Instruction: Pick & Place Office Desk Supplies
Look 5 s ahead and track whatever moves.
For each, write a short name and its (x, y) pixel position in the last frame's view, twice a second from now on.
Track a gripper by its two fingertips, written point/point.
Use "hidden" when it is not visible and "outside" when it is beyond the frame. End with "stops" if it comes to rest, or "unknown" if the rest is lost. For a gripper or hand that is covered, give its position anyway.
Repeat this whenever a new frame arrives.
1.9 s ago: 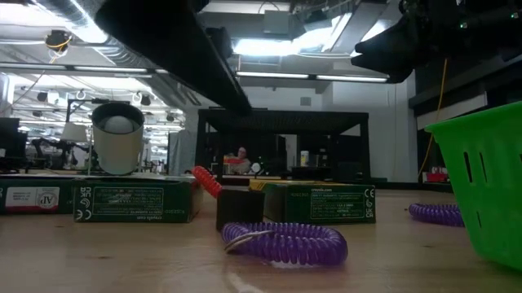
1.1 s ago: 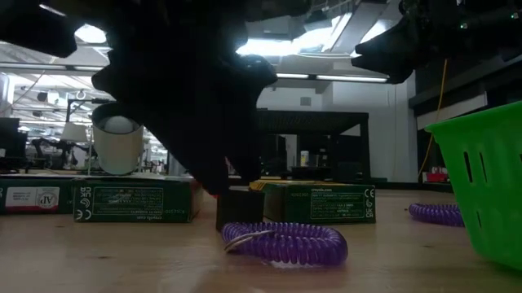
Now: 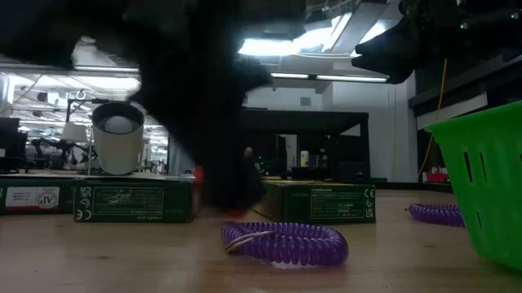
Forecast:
black mesh desk shelf: (283, 142) (283, 142) (283, 142) (283, 142) (283, 142) (283, 142) (283, 142) (280, 142) (263, 142) (257, 142) (258, 142)
robot's left gripper: (241, 177)/(240, 177) outside outside outside outside outside (131, 35)/(128, 30) (157, 71)/(153, 63) (159, 76)/(155, 72) (165, 56)/(161, 54) (165, 61)/(161, 57)
robot's right gripper: (352, 48)/(349, 60) (353, 49)/(349, 62) (353, 49)/(349, 62) (353, 50)/(349, 62) (353, 50)/(349, 62) (353, 50)/(349, 62) (347, 42)/(348, 55) (341, 68)/(343, 75) (316, 118)/(316, 120) (304, 118)/(303, 119) (323, 133)/(327, 128)

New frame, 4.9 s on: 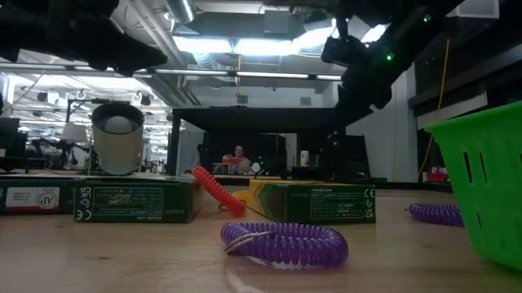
purple coil keychain: (441, 214) (441, 214) (441, 214) (441, 214) (440, 213) (438, 211) (402, 172) (402, 82) (481, 34) hidden hidden
robot's left gripper: (166, 60)/(161, 56) (166, 61)/(161, 57) (165, 60)/(161, 56) (166, 56)/(162, 53) (166, 56)/(162, 53) (166, 57)/(162, 53) (166, 58)/(161, 54) (166, 56)/(162, 54) (172, 53)/(169, 51) stops
robot's right gripper: (320, 131)/(323, 128) (327, 138)/(331, 131) (322, 130)/(319, 134) (366, 131)/(358, 139) (427, 220)/(415, 214) (420, 218)/(416, 215) (386, 187)/(386, 187) (335, 69)/(335, 70) outside outside outside

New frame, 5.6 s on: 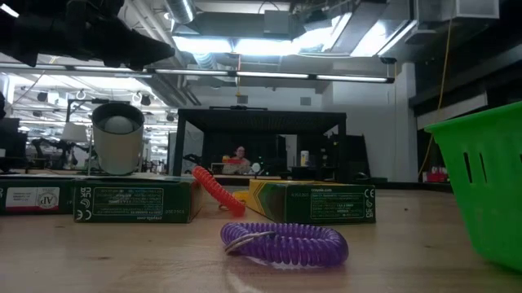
yellow coil keychain: hidden hidden hidden hidden hidden hidden hidden hidden (312, 142) (351, 111) (382, 120)
robot's left gripper: (174, 53)/(171, 50) (174, 53)/(171, 50) (174, 52)/(170, 49) (164, 60)/(157, 55) (156, 67)/(149, 62) (155, 72)/(147, 68) (155, 73)/(147, 69) (158, 72)/(151, 68) (157, 77)/(150, 74) (147, 101)/(139, 96) (147, 99)/(139, 95)
robot's right gripper: outside outside (411, 13)/(411, 33) (325, 86)/(334, 92) (311, 161)/(321, 162) (312, 180)/(322, 182) (315, 185)/(325, 187) (311, 196)/(318, 197) (301, 153)/(301, 153) (354, 99)/(354, 99) (381, 114)/(381, 114)

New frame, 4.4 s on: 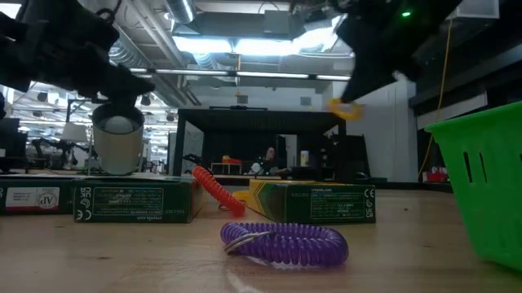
yellow coil keychain: (346, 109) (372, 116) (423, 134) hidden hidden hidden hidden hidden hidden hidden hidden
robot's left gripper: (152, 90)/(144, 86) (147, 99)/(138, 94) (158, 71)/(150, 67) (155, 61)/(145, 55) (148, 54)/(136, 51) (141, 54)/(128, 50) (144, 36)/(132, 31) (143, 46)/(130, 41) stops
robot's right gripper: (342, 98)/(342, 98) (369, 107)/(369, 107) (414, 122)/(414, 122) (443, 123)/(444, 123) outside outside outside outside outside (298, 86)/(312, 94) (301, 146)/(311, 148)

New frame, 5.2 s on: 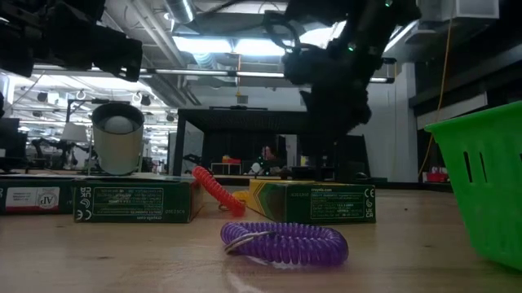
red coil keychain: hidden hidden hidden (315, 130) (364, 65) hidden hidden hidden hidden hidden hidden
robot's left gripper: (141, 47)/(128, 41) (139, 51)/(126, 45) (139, 51)/(126, 45) (139, 52)/(125, 45) (138, 54)/(124, 48) (138, 54)/(124, 48) (138, 54)/(124, 48) (138, 55)/(124, 49) (141, 58)/(128, 51) stops
robot's right gripper: (302, 153)/(311, 155) (309, 202)/(318, 199) (311, 200)/(312, 199) (302, 106)/(302, 106) (436, 48)/(436, 48) outside outside outside outside outside (337, 50)/(355, 57)

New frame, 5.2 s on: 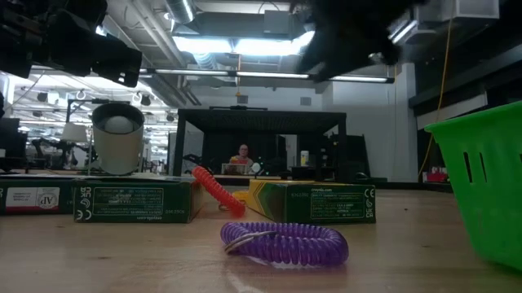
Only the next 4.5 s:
yellow coil keychain: (249, 198) (249, 198) (249, 198) (252, 199) (219, 169) (219, 13) hidden hidden hidden hidden
robot's right gripper: (292, 72)/(310, 79) (245, 134)/(262, 143) (240, 180)/(258, 181) (258, 194)/(269, 192) (226, 165)/(226, 165) (226, 23)/(226, 23) outside outside outside outside

